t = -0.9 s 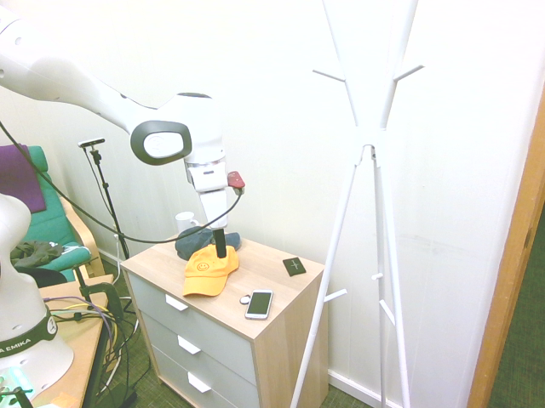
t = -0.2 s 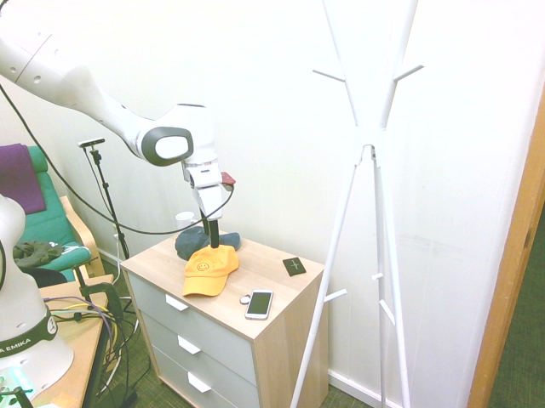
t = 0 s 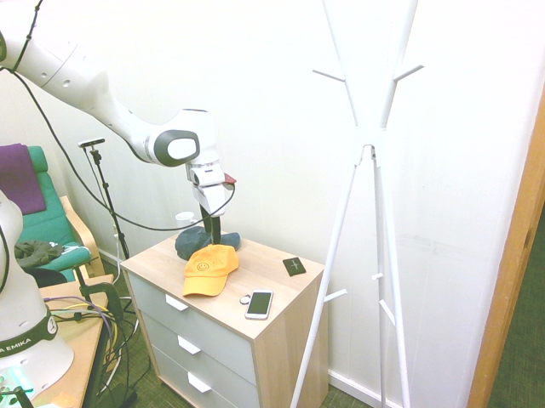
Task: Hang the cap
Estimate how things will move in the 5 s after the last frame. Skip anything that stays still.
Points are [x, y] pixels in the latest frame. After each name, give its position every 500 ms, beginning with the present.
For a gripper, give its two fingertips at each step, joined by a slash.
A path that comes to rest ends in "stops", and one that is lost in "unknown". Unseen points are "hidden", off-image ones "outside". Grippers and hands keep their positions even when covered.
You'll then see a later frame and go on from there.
dark blue cap: [205, 243] [205, 243] [205, 243] [205, 243] [205, 243] [205, 244] [206, 244] [207, 243] [211, 241] [224, 231] [245, 211]
gripper: [216, 240]/[208, 230] [216, 235]/[206, 228] [213, 230]/[202, 225] [209, 230]/[198, 225] [204, 234]/[192, 229] [207, 238]/[195, 234] [208, 237]/[199, 234] [207, 235]/[203, 234] [209, 233]/[208, 233] [222, 214]/[221, 214] [246, 183]/[245, 182]

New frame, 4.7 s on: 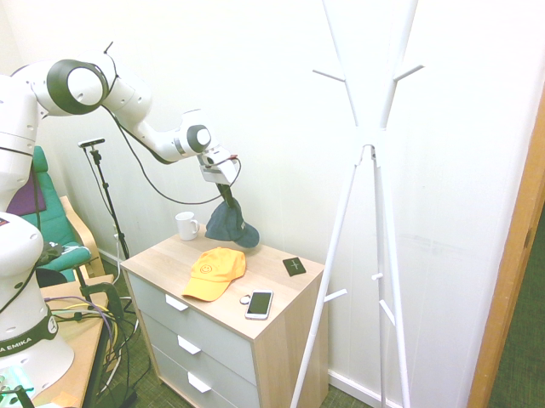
dark blue cap: [231, 225] [255, 202] [280, 179] [296, 139] [298, 96] [304, 69] [319, 67] [323, 87] [322, 103] [321, 112] [321, 118]
gripper: [231, 203]/[230, 203] [257, 171]/[256, 171] [278, 143]/[277, 145] [307, 91]/[306, 94] [293, 51]/[292, 55] [302, 16]/[301, 20] [322, 15]/[321, 19] [328, 44]/[327, 47] [328, 53]/[325, 61] [328, 44]/[321, 68] [333, 37]/[320, 78]

